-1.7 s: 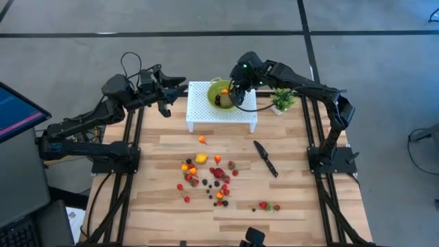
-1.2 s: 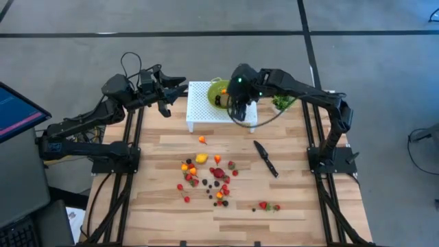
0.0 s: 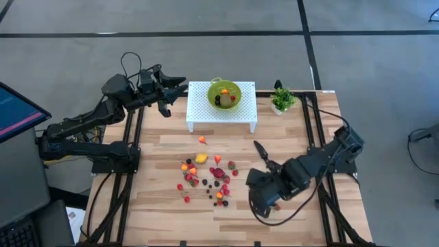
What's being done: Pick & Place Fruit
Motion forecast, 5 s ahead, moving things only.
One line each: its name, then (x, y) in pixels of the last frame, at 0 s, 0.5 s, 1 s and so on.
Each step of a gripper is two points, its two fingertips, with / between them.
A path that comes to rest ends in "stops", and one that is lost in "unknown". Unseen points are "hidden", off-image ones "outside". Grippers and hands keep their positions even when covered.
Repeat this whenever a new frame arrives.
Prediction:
robot's right gripper: (257, 194)/(259, 187) (262, 203)/(268, 192) (262, 212)/(265, 201) (262, 212)/(264, 201) (263, 208)/(266, 197) (262, 203)/(265, 195) (262, 203)/(264, 195) (260, 199)/(261, 193) (246, 191)/(247, 185) (230, 171)/(230, 165) (215, 122)/(215, 115)

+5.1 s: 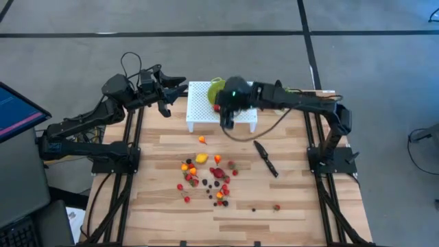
green colander: (224, 95) (224, 95) (224, 95) (224, 95) (225, 99) (229, 120) (229, 146) (224, 151) stops
large leafy strawberry: (217, 108) (228, 90) (231, 89) (232, 91) hidden hidden hidden (228, 155) (226, 154) (224, 152) (222, 151)
orange cherry: hidden (225, 91) (225, 91) (224, 91) (222, 92) hidden (259, 137) hidden hidden hidden (288, 115)
brown kiwi: hidden (226, 101) (226, 101) (226, 101) (226, 101) hidden (276, 128) hidden hidden hidden (299, 107)
blackberry: hidden (218, 97) (218, 97) (218, 97) (218, 97) hidden (231, 146) (223, 156) hidden hidden hidden
orange cherry: (217, 158) (217, 158) (217, 158) (217, 158) (217, 158) (213, 164) (193, 188) (192, 193) stops
red strawberry: (194, 183) (194, 183) (194, 183) (194, 183) (194, 183) (193, 185) (191, 197) stops
robot's right gripper: (214, 111)/(216, 104) (226, 90)/(229, 85) (230, 91)/(233, 86) (229, 93)/(233, 85) (228, 113)/(230, 106) (224, 134)/(225, 126) (230, 123)/(231, 119) (237, 140)/(238, 137) (241, 157)/(241, 154) (231, 171)/(231, 168) (230, 169)/(228, 162)

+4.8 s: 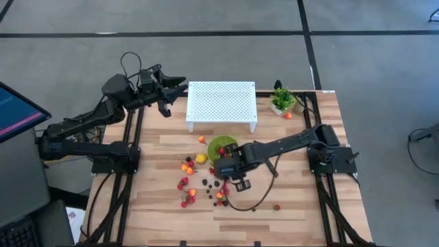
green colander: (224, 151) (224, 150) (224, 150) (224, 150) (224, 150) (225, 150) (226, 150) (225, 150) (224, 148) (221, 136) (223, 118)
robot's right gripper: (232, 171)/(230, 167) (227, 168)/(225, 160) (230, 169)/(228, 162) (229, 166)/(228, 162) (228, 165)/(227, 162) (228, 165)/(228, 165) (228, 166)/(228, 166) (228, 168)/(228, 168) (228, 166)/(228, 166) (226, 151)/(226, 151) (224, 120)/(224, 120)

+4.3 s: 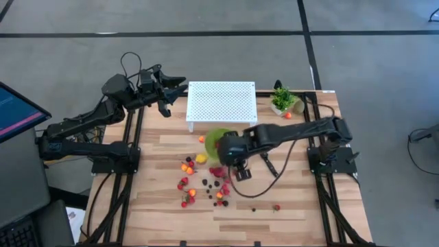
green colander: (221, 143) (222, 125) (223, 107) (224, 96) stops
large leafy strawberry: (219, 145) hidden hidden hidden hidden hidden (220, 97) stops
robot's right gripper: (227, 161)/(227, 161) (224, 130)/(224, 130) (224, 110)/(224, 110) (225, 111)/(225, 111) (223, 111)/(223, 108) (225, 112)/(225, 106) (258, 122)/(260, 116) (276, 125)/(281, 120) (280, 123)/(289, 118) (282, 121)/(291, 117) (282, 117)/(291, 115)

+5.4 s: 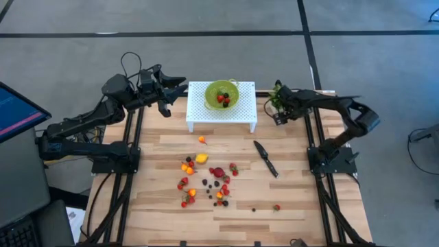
orange cherry: hidden hidden (288, 116) (288, 118) (286, 118) hidden hidden hidden (257, 104) (236, 93) hidden
robot's right gripper: (283, 120)/(292, 117) (281, 118)/(290, 114) (280, 116)/(289, 113) (279, 121)/(287, 117) (279, 121)/(287, 116) (281, 120)/(285, 117) (282, 120)/(284, 118) (280, 116)/(283, 114) (261, 111)/(264, 109) (231, 92)/(233, 90) (224, 98)/(226, 95)

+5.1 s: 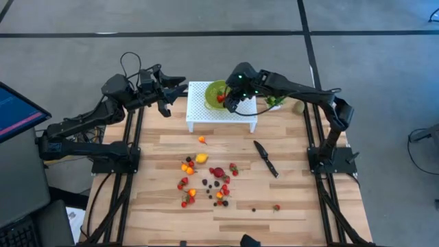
robot's right gripper: (224, 98)/(226, 96) (223, 100)/(228, 93) (249, 104)/(255, 98) (278, 107)/(285, 102) (286, 119)/(296, 116) (291, 108)/(301, 108) (288, 105)/(298, 106) (291, 83)/(299, 87) (290, 79)/(294, 80) (301, 95)/(301, 95) (299, 98)/(300, 98)

